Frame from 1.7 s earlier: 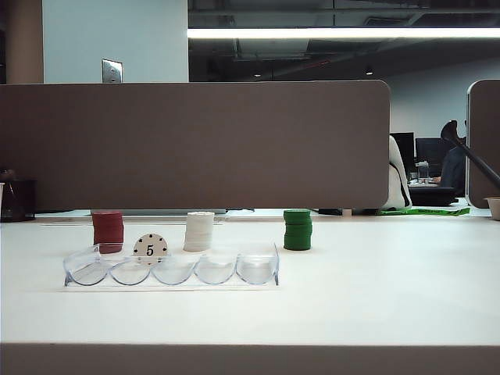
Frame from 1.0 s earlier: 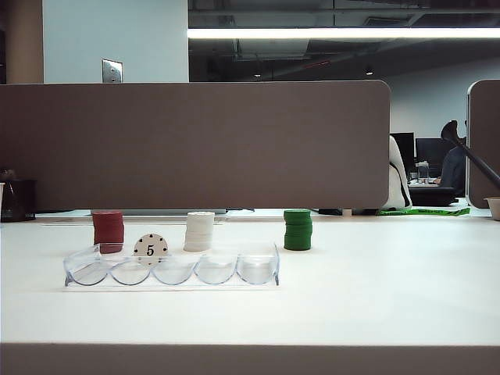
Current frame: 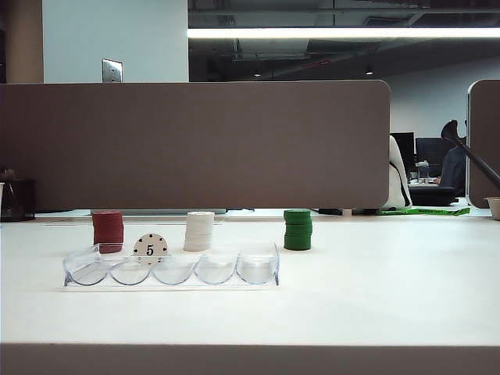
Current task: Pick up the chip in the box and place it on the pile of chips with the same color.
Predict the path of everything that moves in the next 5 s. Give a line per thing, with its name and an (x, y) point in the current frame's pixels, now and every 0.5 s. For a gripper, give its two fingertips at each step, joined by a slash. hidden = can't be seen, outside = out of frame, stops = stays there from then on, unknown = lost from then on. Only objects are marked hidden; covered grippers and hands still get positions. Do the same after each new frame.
robot's left gripper: outside (81, 126)/(81, 126) (85, 141)/(85, 142) (85, 139)/(86, 139) (68, 146)/(69, 146) (76, 146)/(76, 146) (106, 172)/(106, 172) (122, 165)/(122, 166) (137, 174)/(137, 174) (129, 160)/(129, 160) (136, 211)/(135, 212)
robot's right gripper: outside outside (336, 97)/(336, 97) (312, 146)/(312, 146) stops

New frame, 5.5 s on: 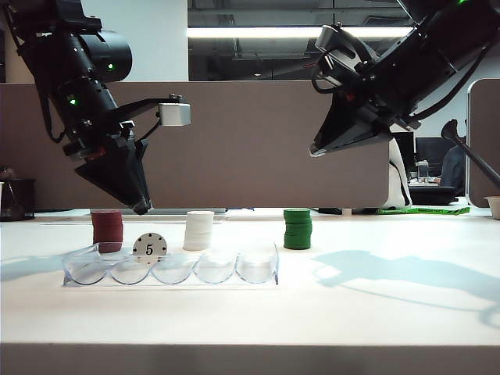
robot's left gripper: (142, 205)/(138, 209) (148, 203)/(145, 206) (148, 205)/(142, 210) (154, 215)/(147, 221) (155, 227)/(149, 232) (156, 235)/(150, 241) (154, 241)/(149, 248) (153, 244)/(148, 250) (151, 236)/(146, 241) stops

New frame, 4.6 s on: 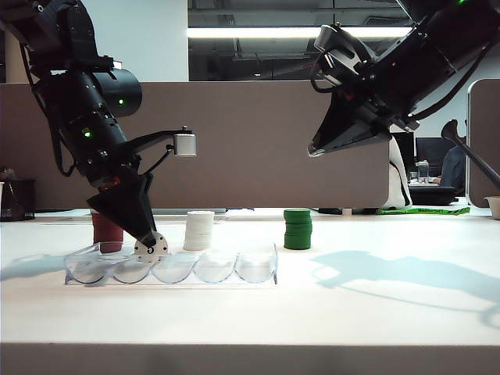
white poker chip marked 5: (151, 248) (151, 248) (150, 250) (149, 251) (149, 250) (155, 241) (178, 194) (191, 149) (190, 151) (201, 156) (206, 164)
robot's left gripper: (149, 237)/(146, 241) (149, 229)/(146, 233) (147, 229)/(145, 232) (144, 232)/(141, 234) (141, 233)/(140, 235) (141, 234)/(140, 234) (168, 182)/(168, 182) (184, 135)/(184, 135) (178, 134)/(178, 134) (191, 146)/(191, 145) (195, 154)/(196, 153)

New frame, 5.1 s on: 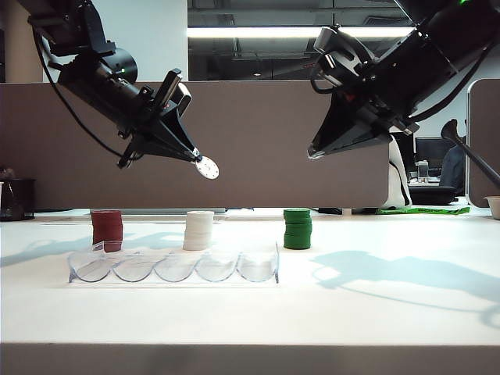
white poker chip marked 5: (206, 167) (206, 178) (205, 185) (201, 190) (206, 194) (207, 198) (205, 201) (200, 201) (202, 198) (198, 202) (198, 202)
robot's left gripper: (194, 158)/(195, 157) (194, 174)/(195, 173) (190, 180)/(191, 178) (190, 179)/(191, 178) (196, 178)/(197, 177) (195, 192)/(195, 190) (193, 191)/(194, 190) (188, 191)/(189, 190) (189, 189)/(189, 187) (186, 192)/(187, 191) (186, 192)/(187, 191)

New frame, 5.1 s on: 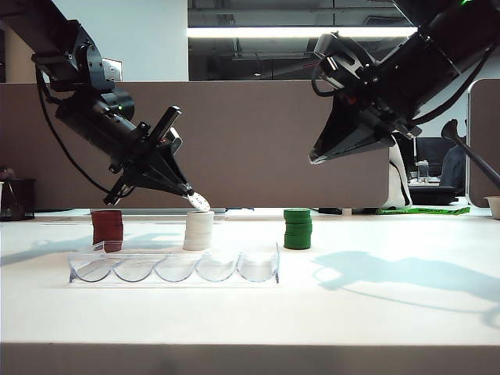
white poker chip marked 5: (198, 202) (201, 206) (206, 211) stops
robot's left gripper: (185, 193)/(187, 191) (185, 193)/(187, 190) (181, 194)/(183, 191) (180, 183)/(180, 182) (151, 143)/(152, 143) (133, 115)/(134, 115) (84, 107)/(85, 106) (23, 61)/(24, 61) outside outside outside
robot's right gripper: (312, 151)/(312, 151) (312, 151)/(312, 151) (312, 151)/(312, 151) (314, 140)/(314, 140) (357, 79)/(357, 79) (431, 56)/(431, 56) (497, 25)/(497, 25) outside outside outside outside

